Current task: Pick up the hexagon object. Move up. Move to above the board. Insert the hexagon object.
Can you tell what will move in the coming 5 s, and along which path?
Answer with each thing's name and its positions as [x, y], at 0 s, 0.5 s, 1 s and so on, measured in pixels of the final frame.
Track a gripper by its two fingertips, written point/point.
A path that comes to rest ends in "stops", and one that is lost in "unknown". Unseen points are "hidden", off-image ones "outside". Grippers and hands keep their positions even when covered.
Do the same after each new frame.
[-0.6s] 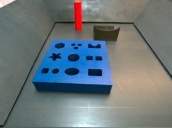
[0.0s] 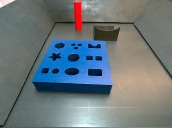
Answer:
red hexagonal peg: [78, 16] [78, 16] [78, 16] [78, 16] [75, 15] [76, 15] [77, 11] [76, 6] [75, 2] hidden hidden
gripper: outside [84, 5]/[69, 5] [84, 9]/[69, 9] [83, 12]/[69, 12] [79, 12]/[72, 12] [79, 11]/[73, 11] [80, 6]/[74, 6] outside outside outside outside

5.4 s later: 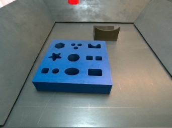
red hexagonal peg: [73, 1] [75, 4] [78, 6] [77, 7] [76, 7] [67, 9] [62, 12] [57, 17] [56, 23] [57, 28] [59, 31]
gripper: outside outside outside outside outside outside [71, 1]/outside [63, 13]/[54, 10] [62, 20]/[55, 17] [62, 25]/[55, 22] [64, 30]/[57, 26]

